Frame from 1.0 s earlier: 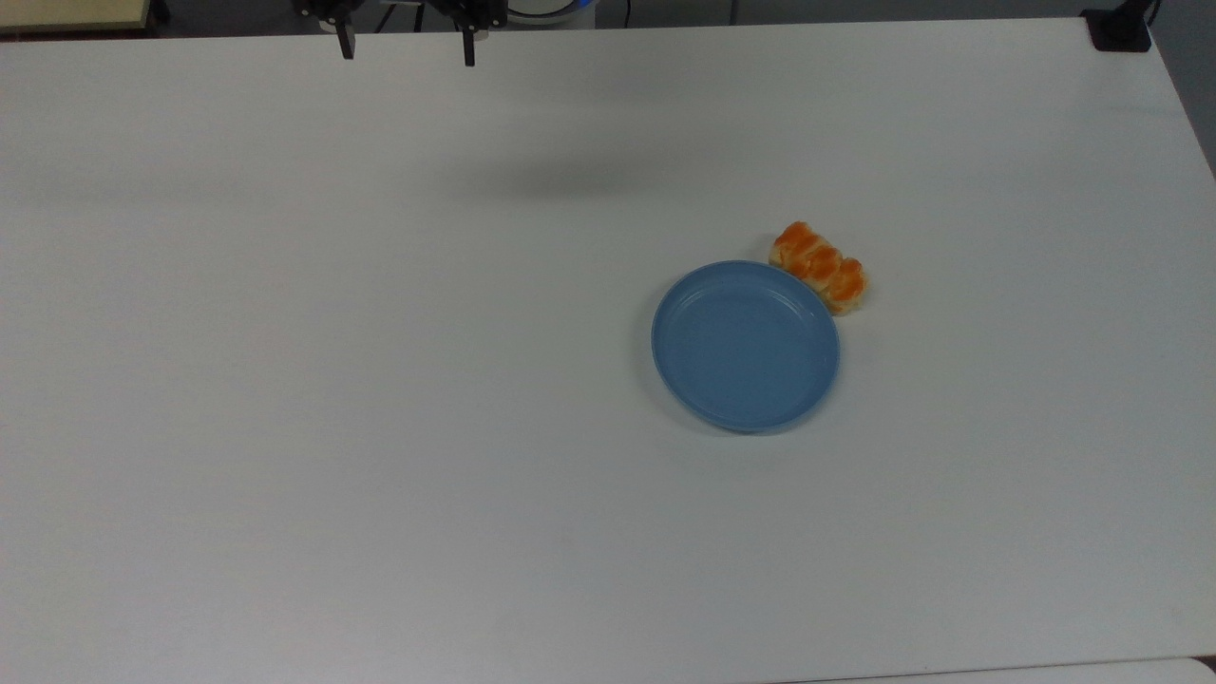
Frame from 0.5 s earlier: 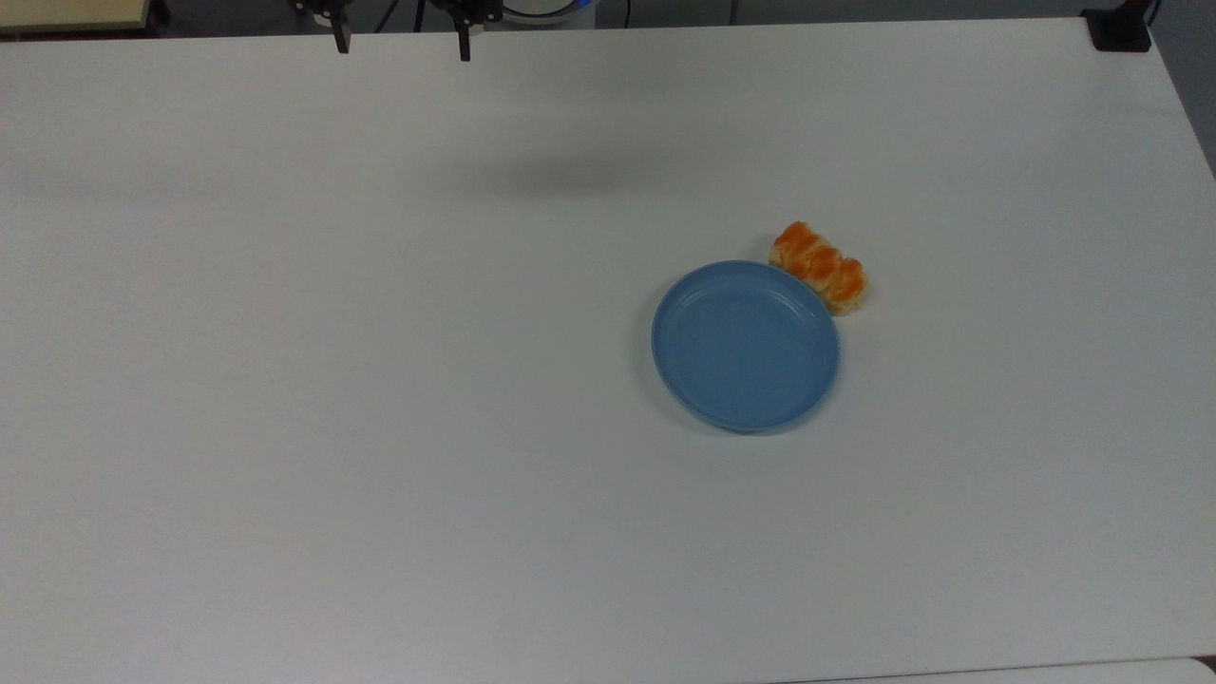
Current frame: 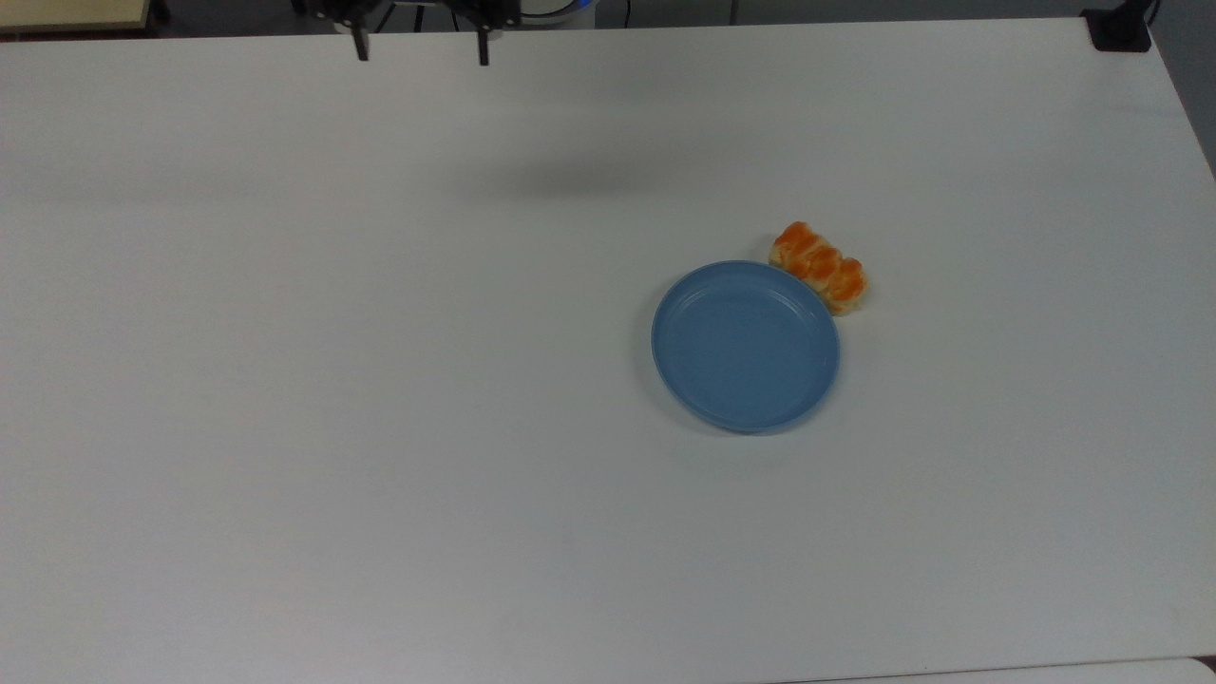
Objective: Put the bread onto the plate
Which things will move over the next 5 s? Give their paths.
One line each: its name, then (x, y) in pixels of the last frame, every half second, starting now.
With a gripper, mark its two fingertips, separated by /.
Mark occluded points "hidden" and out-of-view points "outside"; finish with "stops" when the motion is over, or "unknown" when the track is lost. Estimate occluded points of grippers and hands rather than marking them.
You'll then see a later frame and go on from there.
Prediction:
golden bread: (819, 268) (819, 268) (819, 268) (819, 268) (820, 269) (837, 266) (873, 255) (835, 263) (750, 304) (749, 325) (741, 332)
gripper: (375, 54)/(483, 59) (527, 90)/(626, 76) (652, 141)/(738, 119) (721, 212)/(797, 193) (779, 239)/(850, 220) (802, 250)/(836, 242) (855, 234)/(862, 233) (821, 236)/(829, 236) (741, 271)/(748, 273) (743, 299)/(752, 302) (718, 297)/(777, 316)

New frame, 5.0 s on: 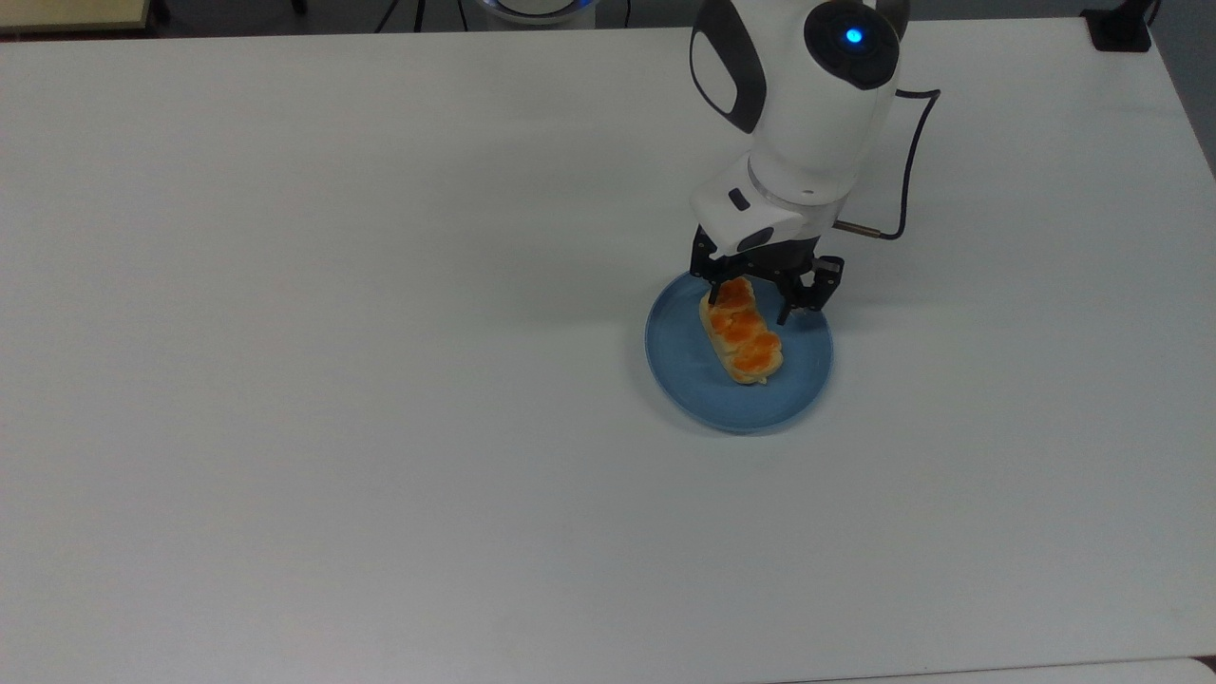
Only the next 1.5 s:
gripper: (718, 297)/(778, 316) (688, 278)/(775, 306) (515, 199)/(612, 216) (378, 73)/(485, 89)

